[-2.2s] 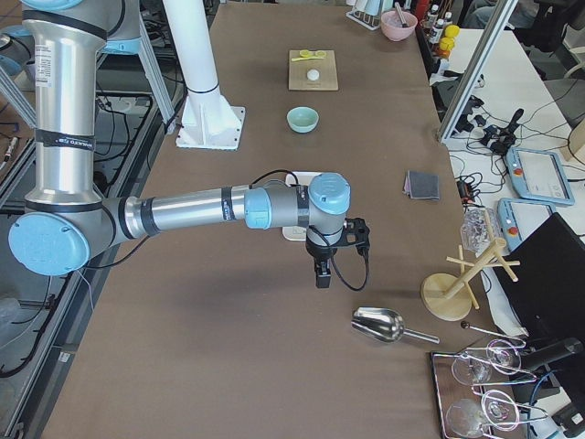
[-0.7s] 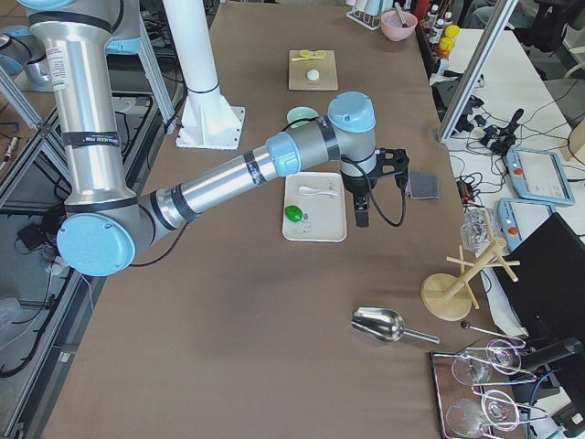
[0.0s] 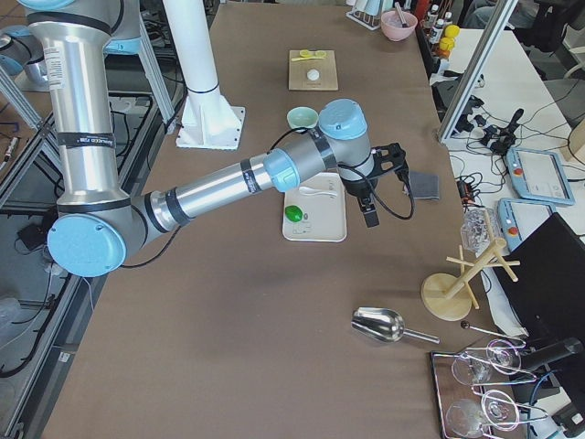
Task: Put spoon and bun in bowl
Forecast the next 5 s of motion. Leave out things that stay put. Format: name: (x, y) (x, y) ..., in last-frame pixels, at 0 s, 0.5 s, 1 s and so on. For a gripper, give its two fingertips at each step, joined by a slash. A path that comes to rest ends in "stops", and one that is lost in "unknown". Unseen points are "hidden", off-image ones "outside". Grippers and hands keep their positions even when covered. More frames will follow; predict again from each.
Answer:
robot's left gripper: outside outside (350, 3)/(344, 7) (342, 30)/(339, 34) (333, 55)/(329, 61) (326, 63)/(322, 70) (319, 69)/(314, 76) (315, 68)/(308, 75) (314, 70)/(308, 77) (313, 75)/(308, 81) (311, 77)/(309, 79)
robot's right gripper: (365, 196)/(373, 224) (365, 181)/(378, 205) (361, 164)/(368, 187) (351, 157)/(355, 178) (343, 160)/(344, 179) stops

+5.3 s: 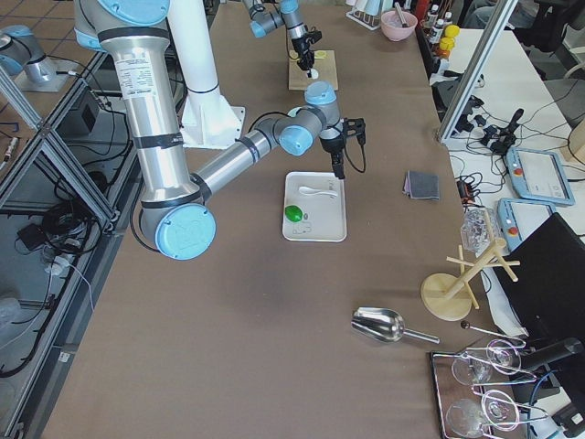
white spoon: (316, 191) (316, 191) (316, 191) (316, 191) (316, 191) (316, 191) (316, 191) (316, 191) (316, 191) (315, 174) (314, 146)
robot's left gripper: (312, 81)/(311, 82) (320, 94)/(319, 95) (309, 109)/(306, 111) (304, 107)/(297, 113) (310, 95)/(303, 100) (330, 65)/(323, 70) (335, 54)/(328, 61) stops
robot's right gripper: (341, 159)/(342, 178) (341, 159)/(342, 178) (341, 160)/(342, 179) (341, 159)/(342, 179) (340, 163)/(341, 183) (335, 173)/(336, 190) (328, 184)/(328, 197) (327, 188)/(327, 200) (327, 192)/(327, 195) (329, 174)/(329, 177) (330, 136)/(329, 139)

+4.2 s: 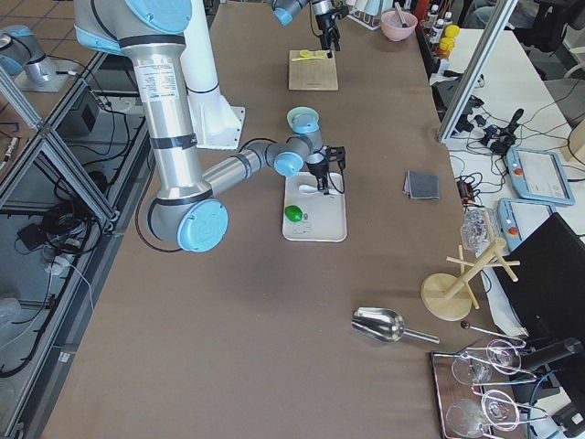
white spoon: (316, 191) (315, 163) (314, 136) (313, 116) (313, 116) (310, 121) (307, 125) stops
robot's left gripper: (336, 54)/(329, 60) (336, 54)/(329, 61) (336, 55)/(329, 61) (336, 57)/(329, 63) (337, 59)/(330, 66) (337, 59)/(330, 66) (337, 59)/(330, 66) (340, 51)/(333, 57) (350, 14)/(343, 21) outside outside
robot's right gripper: (327, 189)/(327, 192) (332, 160)/(331, 163) (326, 125)/(325, 128) (319, 118)/(317, 121) (319, 119)/(317, 121) (314, 119)/(313, 121) (315, 108)/(308, 117) (320, 102)/(315, 116) (332, 133)/(336, 148) (334, 183)/(345, 204) (312, 250)/(320, 280)

